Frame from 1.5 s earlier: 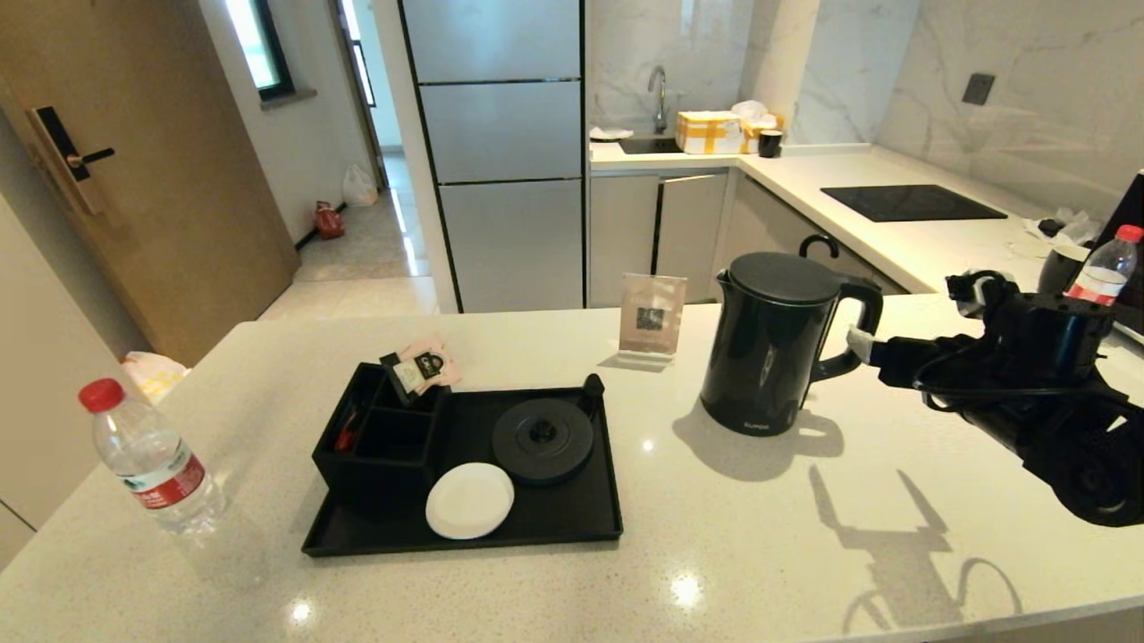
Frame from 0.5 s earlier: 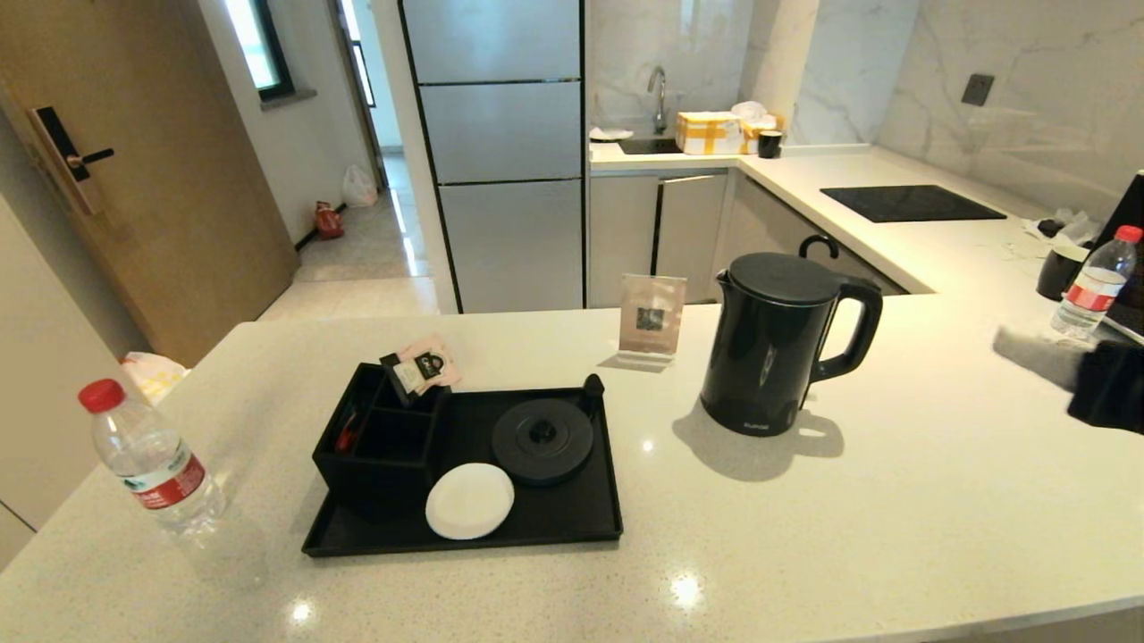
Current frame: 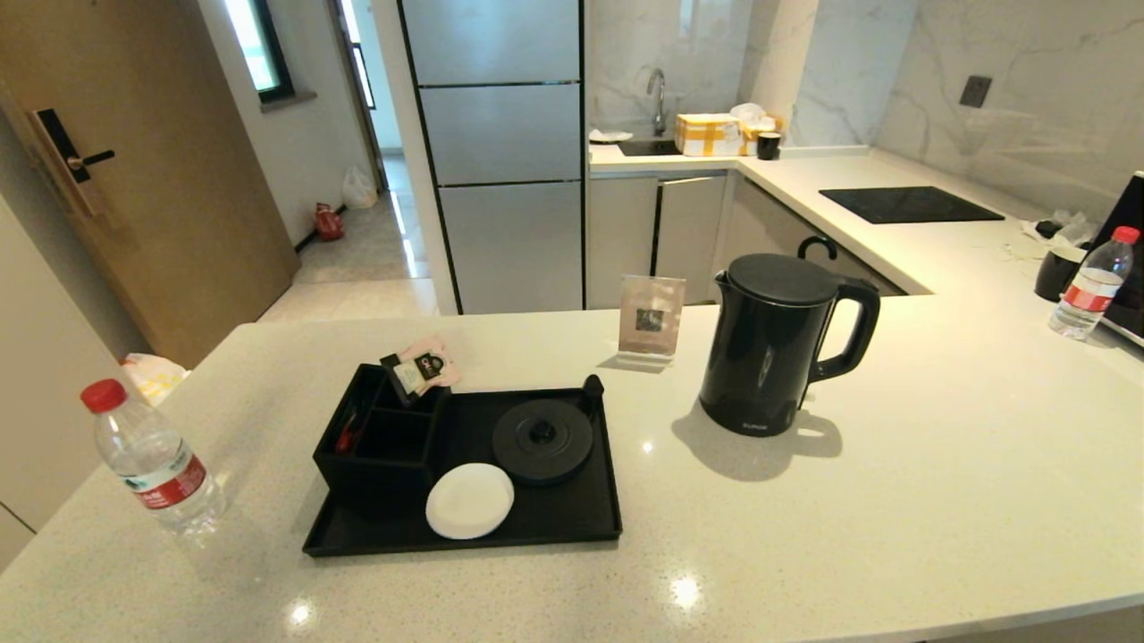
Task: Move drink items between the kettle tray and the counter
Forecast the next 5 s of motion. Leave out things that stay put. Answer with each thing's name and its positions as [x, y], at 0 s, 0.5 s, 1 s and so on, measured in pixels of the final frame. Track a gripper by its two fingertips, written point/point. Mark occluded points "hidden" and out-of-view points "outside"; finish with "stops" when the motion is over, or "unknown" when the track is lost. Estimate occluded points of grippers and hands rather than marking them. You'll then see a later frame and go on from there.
robot's right gripper: outside outside outside outside outside outside outside [1012, 432]/[1015, 432] [872, 340]/[874, 340] [828, 333]/[861, 335] [824, 327]/[881, 331]

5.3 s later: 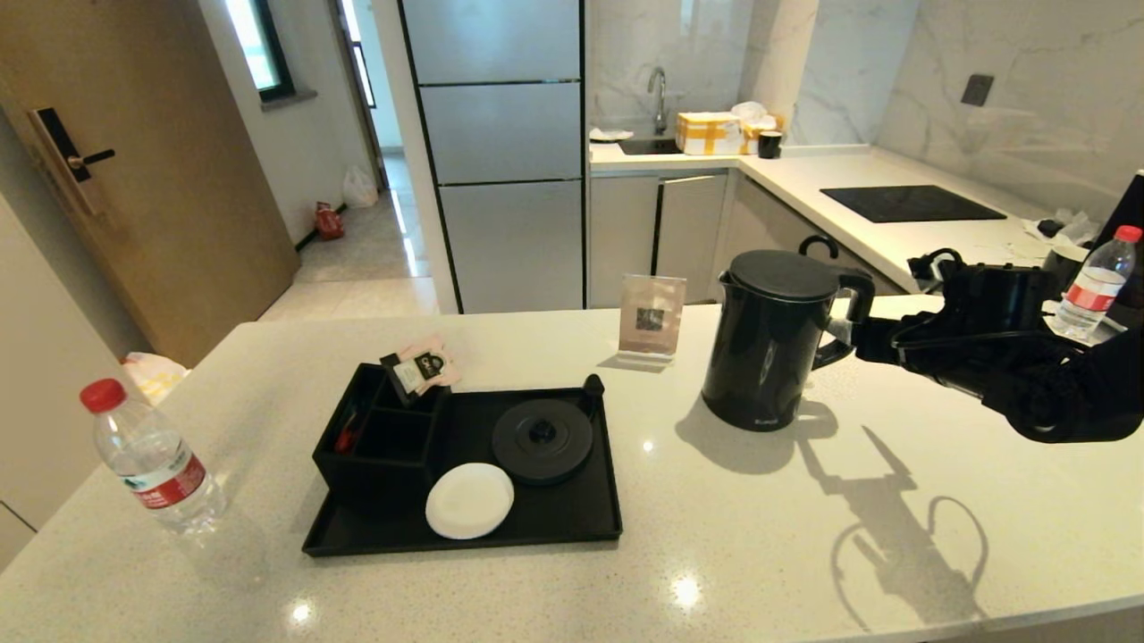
black electric kettle: [778, 338] [775, 333] [774, 332] [774, 332] [774, 332] [774, 330] [773, 329] [770, 324] [762, 314] [704, 301] [629, 308]
robot's right gripper: [824, 319]/[884, 324] [818, 310]/[879, 316] [815, 308]/[873, 313] [816, 286]/[871, 295] [809, 284]/[863, 292] [798, 288]/[851, 296] [809, 291]/[831, 294] [809, 296]/[823, 297] [808, 276]/[822, 277] [772, 253]/[789, 255] [673, 265]/[694, 266]

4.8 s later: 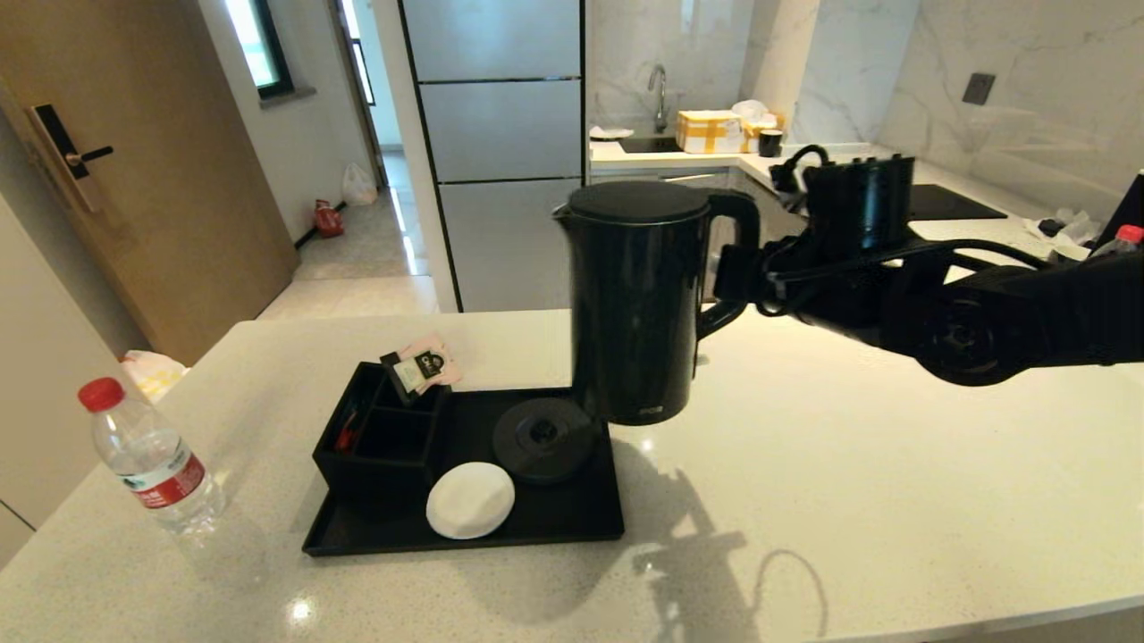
black electric kettle: [645, 298] [606, 323] [566, 348] [537, 368] stops
robot's right gripper: [714, 255]/[733, 257] [631, 282]/[651, 284] [609, 315]/[629, 316] [613, 326]/[631, 327] [624, 335]/[642, 336] [621, 327]/[639, 326] [616, 337]/[633, 336] [618, 334]/[635, 334] [626, 319]/[643, 318] [618, 330]/[635, 329] [615, 332]/[632, 331]

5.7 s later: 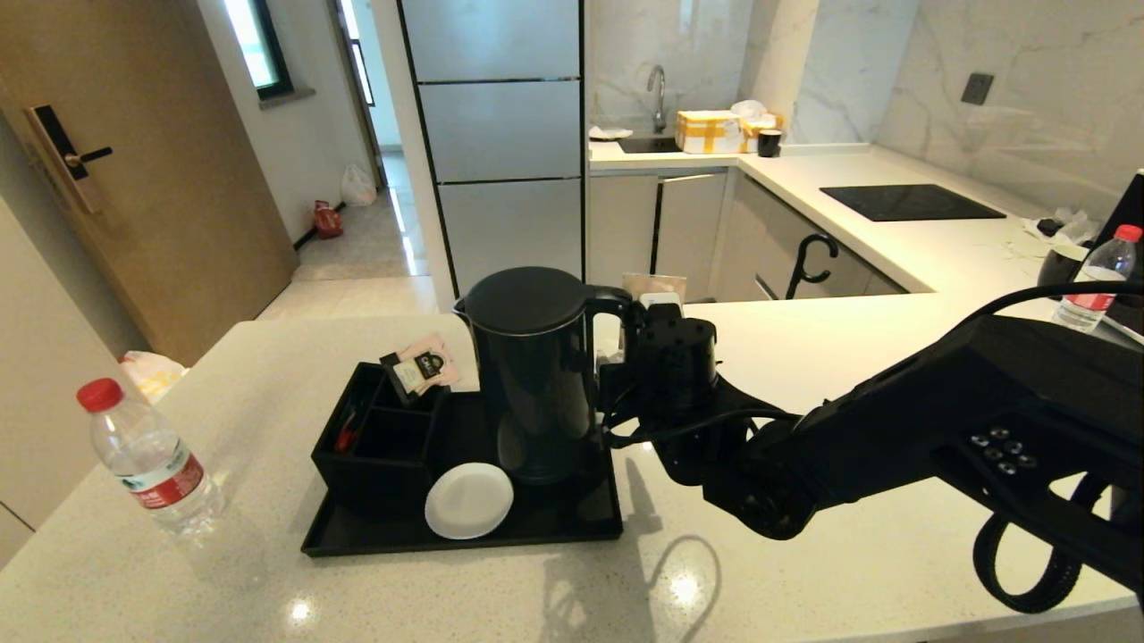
robot's right gripper: [603, 351]/[660, 346] [610, 346]/[685, 339] [671, 318]/[755, 312] [1049, 259]/[1054, 260] outside outside outside outside stops

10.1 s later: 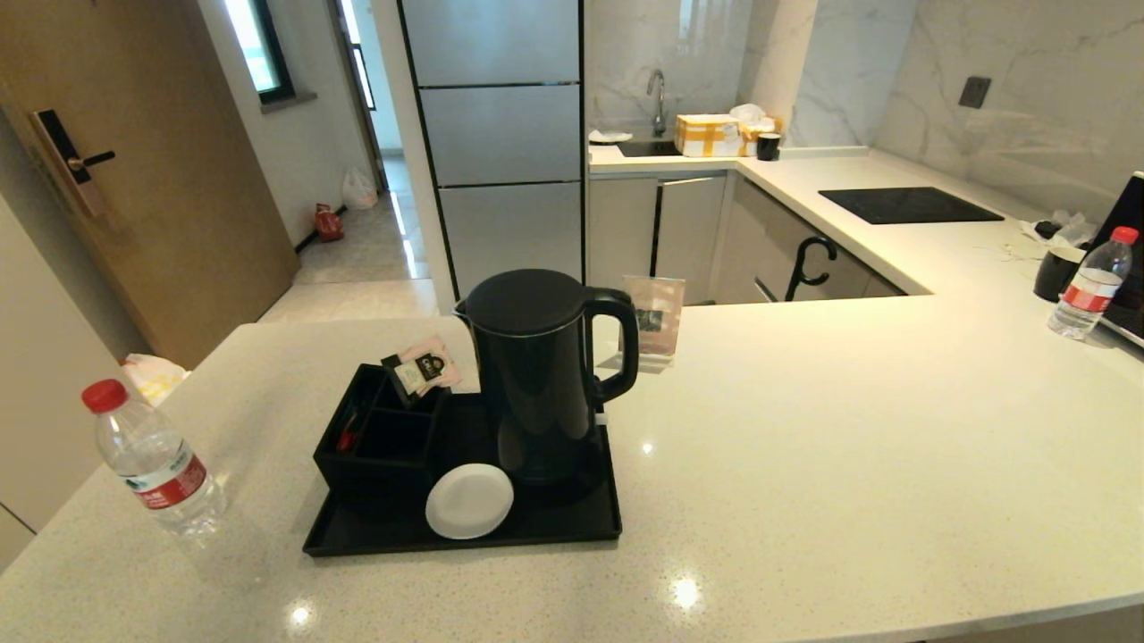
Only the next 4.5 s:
robot's left gripper: outside outside outside outside outside outside outside outside outside [111, 539]/[116, 537]

